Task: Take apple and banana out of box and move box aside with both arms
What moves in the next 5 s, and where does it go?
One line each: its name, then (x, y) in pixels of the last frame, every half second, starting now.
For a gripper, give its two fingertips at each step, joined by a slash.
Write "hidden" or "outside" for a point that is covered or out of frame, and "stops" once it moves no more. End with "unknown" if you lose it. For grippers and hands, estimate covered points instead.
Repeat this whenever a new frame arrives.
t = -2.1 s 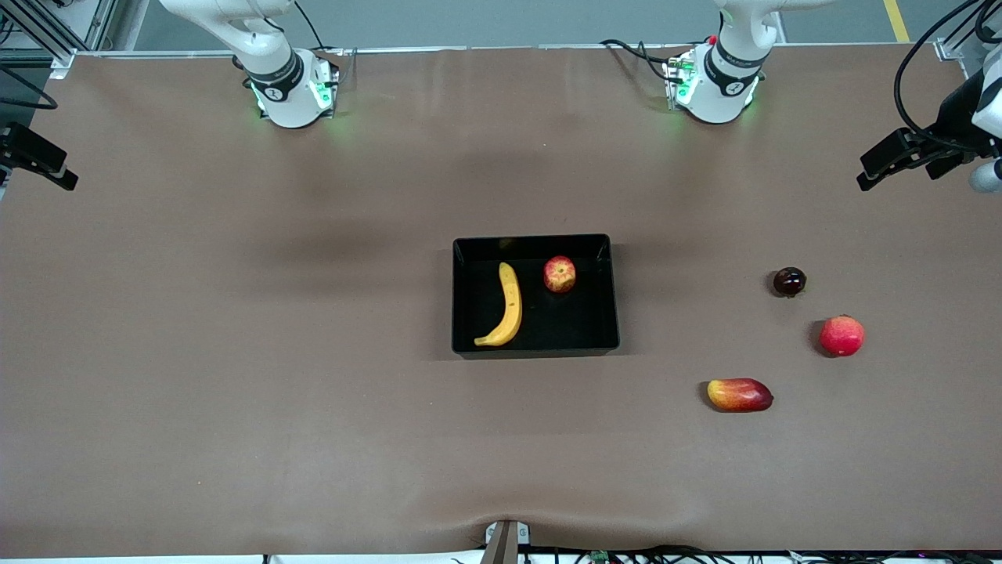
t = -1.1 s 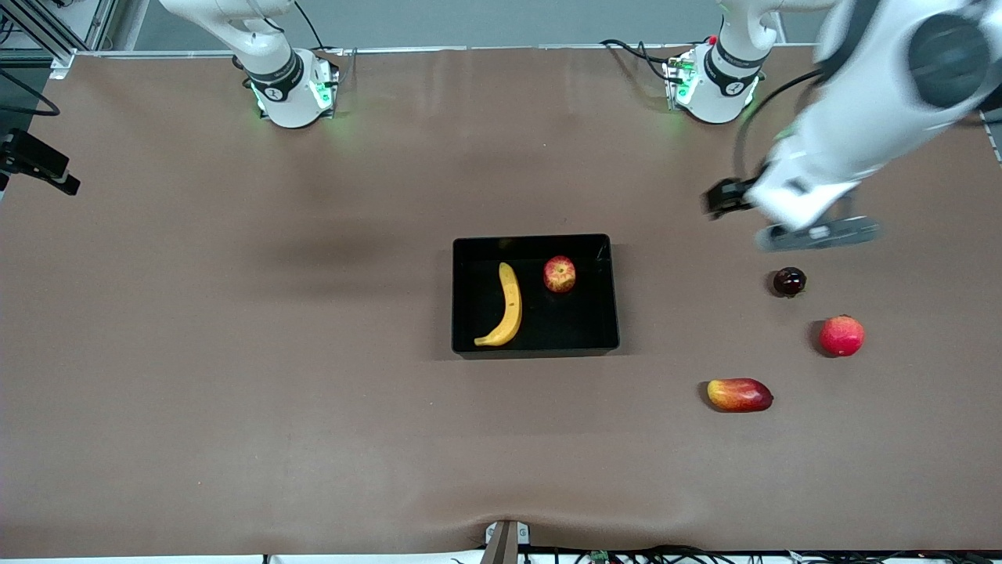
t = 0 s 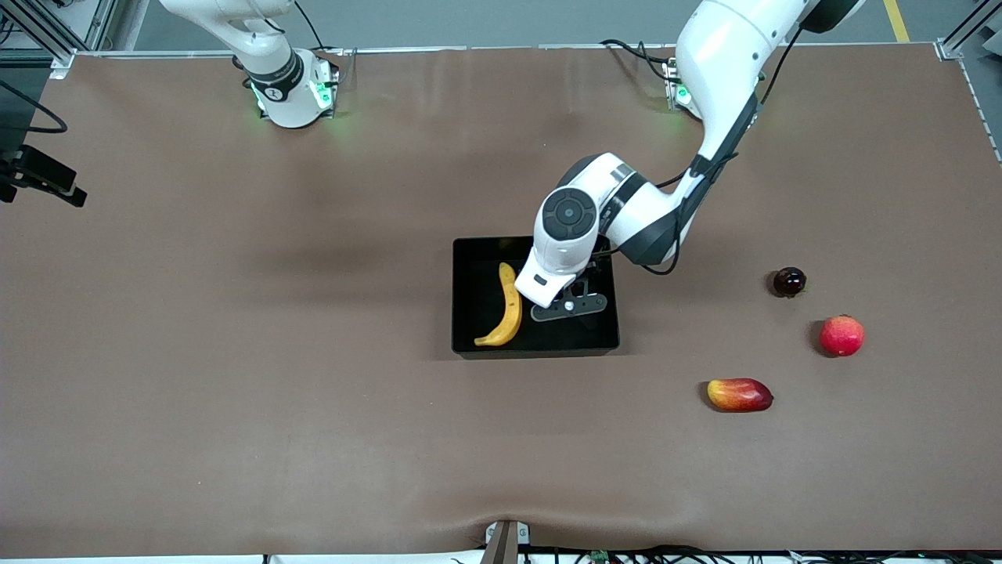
red-yellow apple: hidden hidden (559, 274) hidden (753, 323) (763, 326) stops
robot's left gripper: (531, 289)/(574, 281) (536, 277)/(576, 271) (540, 279)/(569, 275) (639, 309)/(675, 305) (734, 324)/(766, 319) (748, 324)/(778, 320) (745, 338)/(788, 332) (669, 327)/(715, 323) (538, 299)/(583, 294) (492, 310)/(534, 304) (487, 312)/(521, 307)

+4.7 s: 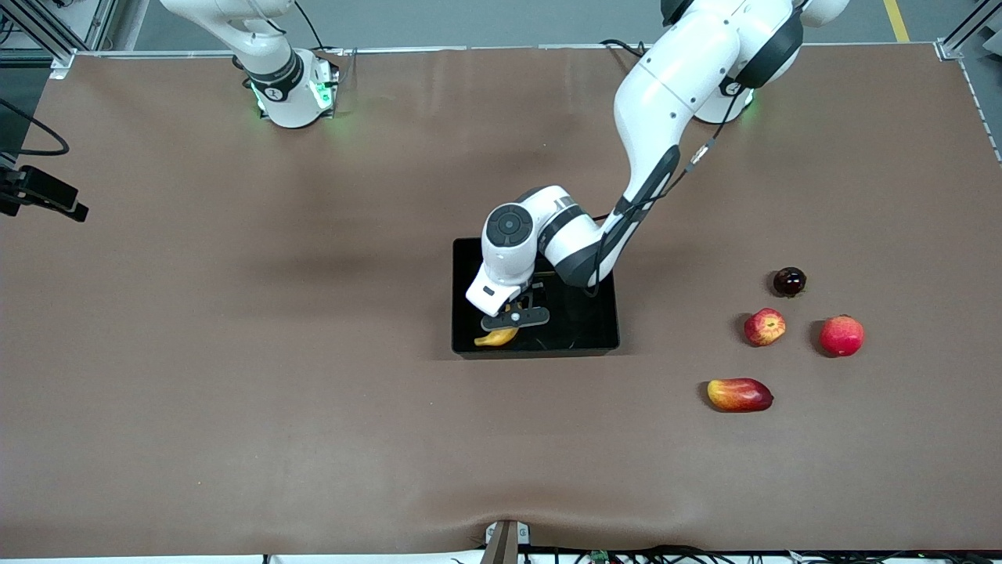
yellow banana: (506, 307) (502, 312) (509, 319) (570, 335) (737, 365) (831, 393) (815, 394) (806, 395) stops
black box: (535, 296) (535, 298) (535, 299) (535, 299) (535, 299) (535, 299) (533, 301) (503, 307) (406, 312) (267, 306) (207, 311)
robot's left gripper: (487, 310)/(527, 304) (489, 313)/(509, 310) (497, 317)/(512, 315) (564, 333)/(582, 330) (743, 366)/(763, 363) (822, 397)/(841, 396) (810, 401)/(827, 401) (799, 398)/(817, 398) (808, 409)/(855, 409) (851, 377)/(914, 379) (862, 282)/(934, 279)
robot's right gripper: (19, 210)/(82, 215) (49, 228)/(108, 233) (124, 249)/(177, 249) (253, 279)/(300, 279) (387, 291)/(433, 290) (424, 300)/(462, 298) (450, 302)/(455, 302) (436, 306)/(439, 306) (321, 295)/(324, 295) (180, 294)/(183, 294) (120, 300)/(122, 300)

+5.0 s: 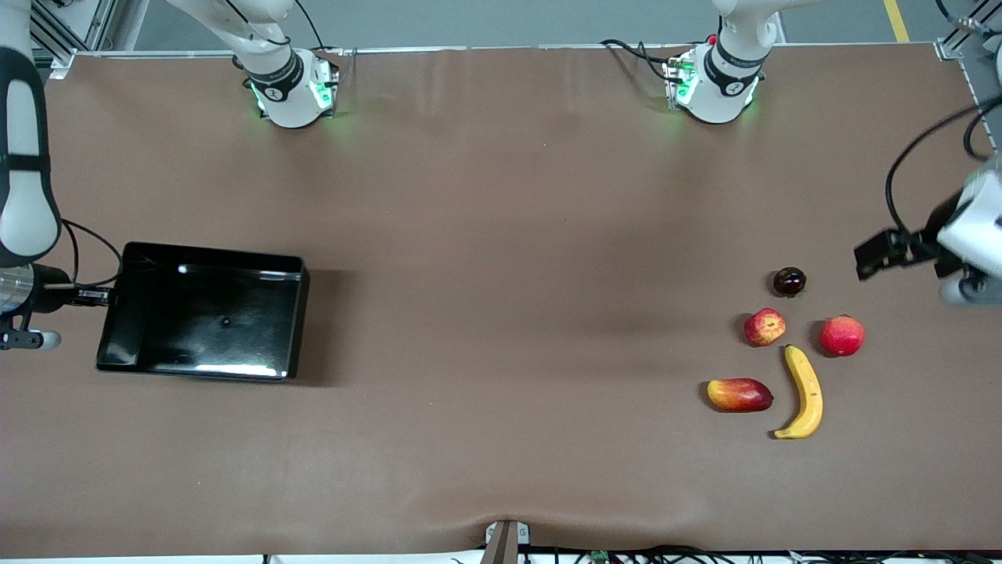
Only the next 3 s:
robot's left gripper: (861, 276)/(933, 274) (846, 219)/(914, 216) (846, 204)/(914, 201) (837, 201)/(904, 197) (836, 195)/(902, 192) (837, 196)/(903, 192) (846, 202)/(912, 197)
robot's right gripper: (118, 301)/(121, 301) (113, 298)/(115, 298) (96, 301)/(118, 301) outside/(46, 318) (41, 326)/(114, 311) (19, 245)/(91, 237) outside/(65, 217)

